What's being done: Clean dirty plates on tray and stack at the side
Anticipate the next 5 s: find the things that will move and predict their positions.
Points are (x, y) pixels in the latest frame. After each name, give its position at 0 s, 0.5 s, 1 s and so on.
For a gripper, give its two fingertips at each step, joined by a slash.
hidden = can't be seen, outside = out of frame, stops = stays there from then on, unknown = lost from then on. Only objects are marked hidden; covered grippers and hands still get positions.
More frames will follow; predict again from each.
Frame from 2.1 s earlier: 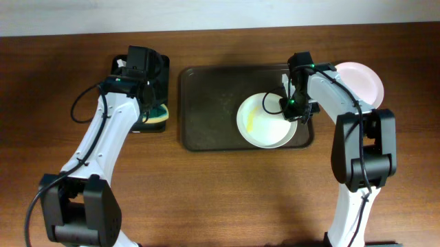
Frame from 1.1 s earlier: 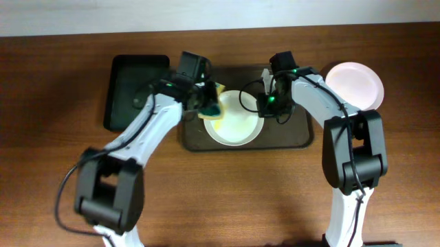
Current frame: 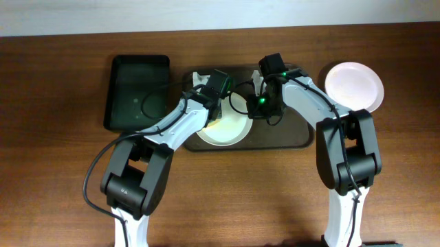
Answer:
white plate: (223, 119) (227, 120) (227, 120) (226, 119) (232, 106) (246, 74) (254, 60) (300, 58) (347, 64) (362, 74) (357, 84)
green and yellow sponge: (212, 113) (219, 102) (222, 121) (206, 115) (174, 96) (156, 105) (155, 107) (155, 108) (155, 108) (152, 105) (149, 99)
robot's left gripper: (200, 106)/(200, 106) (219, 96)/(219, 96) (221, 117)/(221, 117) (196, 114)/(196, 114) (168, 89)/(168, 89) (150, 99)/(150, 99) (150, 100)/(150, 100) (150, 101)/(150, 101) (150, 101)/(150, 101) (150, 101)/(150, 101) (149, 88)/(149, 88)
robot's right gripper: (251, 116)/(251, 116) (254, 116)/(254, 116) (254, 116)/(254, 116) (251, 116)/(251, 116) (260, 96)/(260, 96) (259, 50)/(259, 50) (254, 44)/(254, 44) (296, 59)/(296, 59) (394, 73)/(394, 74) (385, 93)/(388, 96) (361, 84)/(369, 91)

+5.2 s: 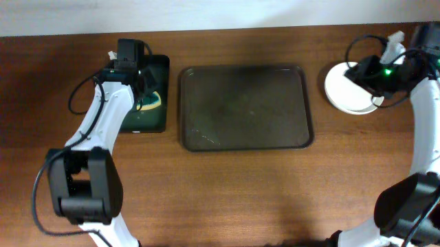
robot's left gripper: (142, 87)/(142, 87) (141, 86)/(142, 86) (131, 101)/(157, 89) (119, 94)/(155, 79) (119, 106)/(155, 92) stops
robot's right gripper: (344, 75)/(353, 80) (299, 76)/(313, 78) (314, 83)/(336, 82) (329, 124)/(354, 121) (316, 152)/(357, 147) (313, 148)/(352, 143) (304, 157)/(341, 149) (298, 152)/(334, 140) (298, 154)/(332, 145) (309, 150)/(345, 147) (309, 150)/(346, 147)

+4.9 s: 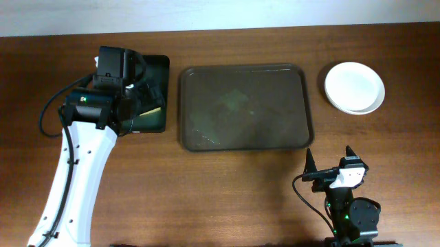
robot's left gripper: (119, 106)/(155, 92) (115, 127)/(154, 120) (121, 135)/(161, 144) (110, 149)/(151, 151) (111, 156)/(150, 157) stops

